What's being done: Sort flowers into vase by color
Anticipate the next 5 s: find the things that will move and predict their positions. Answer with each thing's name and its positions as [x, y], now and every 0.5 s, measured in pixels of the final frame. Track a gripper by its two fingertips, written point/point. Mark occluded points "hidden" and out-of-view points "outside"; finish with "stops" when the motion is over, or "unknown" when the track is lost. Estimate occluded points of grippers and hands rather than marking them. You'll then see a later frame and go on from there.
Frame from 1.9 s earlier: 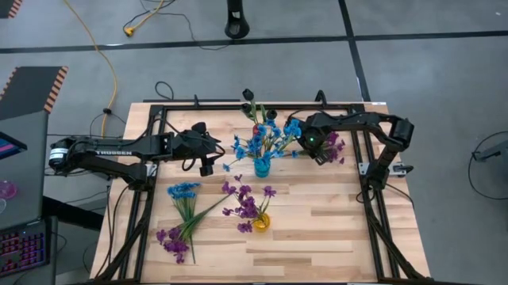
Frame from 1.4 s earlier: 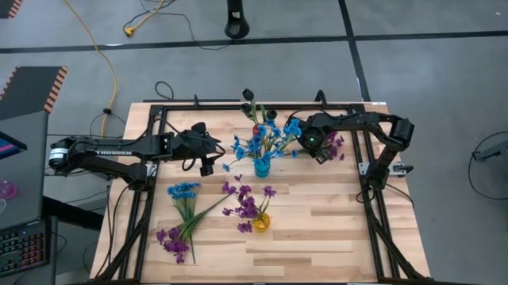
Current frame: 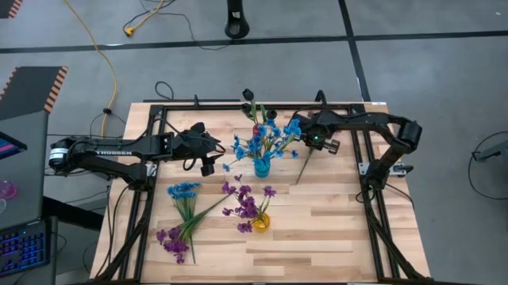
purple flower bunch: [317, 138] [327, 112] [332, 98] [329, 116] [324, 148] [315, 166] [293, 176] [287, 213] [287, 217] [290, 210] [288, 201]
robot's right gripper: [315, 146]/[315, 146] [326, 127]/[326, 127] [326, 116]/[326, 116] [321, 134]/[321, 134] [317, 167]/[317, 167] [307, 183]/[307, 183] [286, 197]/[286, 197] [275, 222]/[275, 221] [272, 222]/[272, 221] [279, 214]/[279, 214] [276, 206]/[276, 205]

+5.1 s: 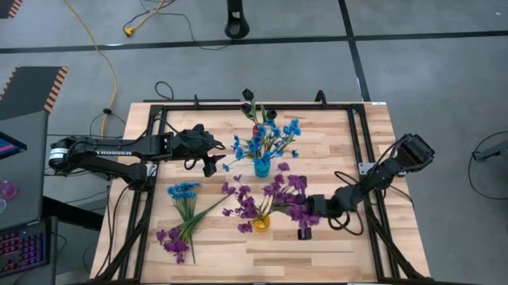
purple flower bunch: [287, 199] [273, 194] [270, 193] stops
robot's left gripper: [221, 144]/[225, 155] [221, 144]/[225, 155] [221, 144]/[225, 155] [221, 144]/[225, 155] [221, 145]/[225, 156] [220, 153]/[223, 164] [217, 173]/[218, 185] [211, 189]/[213, 201] [210, 191]/[213, 202] [210, 205]/[212, 216] [205, 205]/[209, 216]
robot's right gripper: [275, 205]/[275, 204] [268, 204]/[268, 203] [267, 205]/[267, 203] [267, 206]/[267, 202] [267, 211]/[267, 197] [267, 210]/[267, 196] [267, 209]/[268, 195] [267, 209]/[268, 195] [278, 206]/[279, 192] [291, 210]/[290, 195] [291, 209]/[291, 195]

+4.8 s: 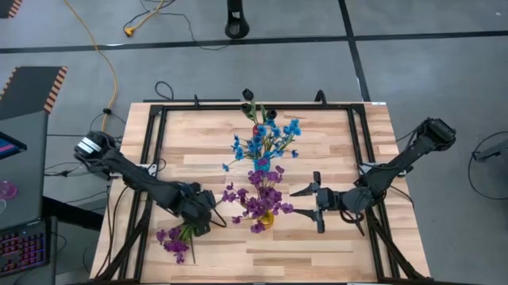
purple flower bunch: [183, 233] [183, 233] [177, 226] [183, 218] [188, 210] [195, 201] [202, 196] [208, 193] [210, 194] [211, 195] [219, 197]
robot's left gripper: [207, 206]/[210, 218] [204, 205]/[207, 216] [204, 212]/[204, 213] [203, 213]/[203, 213] [213, 218]/[213, 218] [213, 216]/[212, 216] [218, 210]/[218, 210] [224, 214]/[224, 214] [218, 213]/[218, 213] [219, 212]/[218, 212] [225, 214]/[222, 215]

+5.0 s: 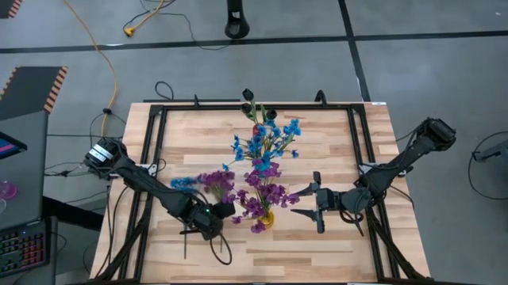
purple flower bunch: [219, 197] [222, 199] [222, 199] [222, 199] [223, 199] [225, 198] [227, 197] [227, 195] [221, 189] [208, 175] [207, 171]
robot's left gripper: [225, 214]/[222, 215] [227, 213]/[224, 218] [224, 213]/[227, 219] [221, 210]/[231, 215] [221, 206]/[231, 208] [224, 213]/[234, 215] [226, 213]/[229, 213] [227, 210]/[227, 210] [221, 209]/[221, 209] [216, 195]/[216, 195] [215, 189]/[215, 189]
robot's right gripper: [291, 209]/[291, 195] [291, 209]/[291, 195] [291, 209]/[291, 195] [291, 209]/[291, 195] [291, 209]/[291, 195] [291, 208]/[291, 194] [291, 207]/[291, 193] [309, 194]/[308, 180] [317, 186]/[317, 177] [310, 191]/[310, 188] [300, 198]/[300, 197]

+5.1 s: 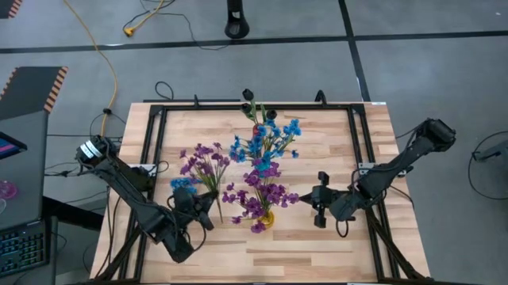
purple flower bunch: [270, 190] [270, 190] [270, 190] [270, 190] [270, 190] [270, 190] [270, 190] [268, 187] [267, 182] [265, 178] [265, 175]
purple flower bunch: [208, 170] [214, 184] [215, 188] [202, 214] [214, 243] [238, 261] [253, 250] [260, 240] [265, 231] [270, 223] [270, 205]
purple flower bunch: [250, 207] [250, 207] [250, 207] [250, 207] [250, 207] [250, 207] [250, 207] [249, 203] [247, 199] [245, 194] [243, 191]
robot's left gripper: [217, 192]/[217, 192] [223, 204]/[223, 204] [224, 206]/[224, 206] [219, 212]/[219, 212] [240, 242]/[240, 242] [254, 256]/[254, 256] [264, 242]/[264, 242] [269, 233]/[269, 233] [271, 226]/[271, 226] [271, 222]/[271, 222] [271, 205]/[271, 205]
robot's right gripper: [299, 199]/[299, 198] [296, 194]/[296, 193] stops

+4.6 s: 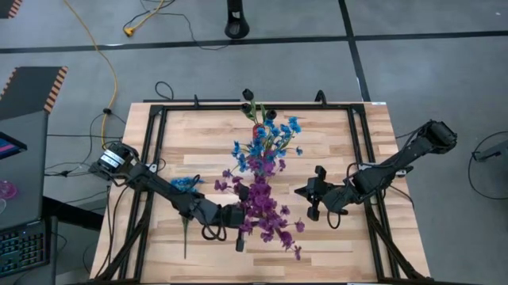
purple flower bunch: [264, 177] [266, 175] [267, 173] [265, 177] [264, 177] [261, 178] [255, 179] [251, 181] [246, 183] stops
purple flower bunch: [271, 221] [270, 201] [268, 181] [271, 193] [269, 196] [261, 199] [250, 202] [244, 205] [238, 207] stops
purple flower bunch: [245, 193] [242, 190] [240, 187] [242, 191] [239, 192] [234, 188] [228, 184] [224, 183] [221, 181] stops
yellow glass vase: [263, 213] [262, 211] [260, 209] [258, 213] [256, 213] [251, 211] [245, 211] [241, 210] [237, 210] stops
robot's left gripper: [271, 221]/[271, 221] [270, 202]/[270, 202] [267, 197]/[267, 197] [265, 208]/[265, 208] [264, 206]/[265, 210] [257, 202]/[259, 215] [250, 199]/[252, 213] [245, 207]/[245, 220] [235, 204]/[234, 217] stops
robot's right gripper: [295, 191]/[295, 190] [295, 191]/[295, 190] [295, 191]/[295, 190] [295, 191]/[295, 190] [295, 191]/[295, 190] [295, 191]/[295, 190] [295, 191]/[295, 190] [295, 191]/[295, 190] [295, 194]/[295, 193] [294, 194]/[294, 193] [275, 211]/[276, 198]

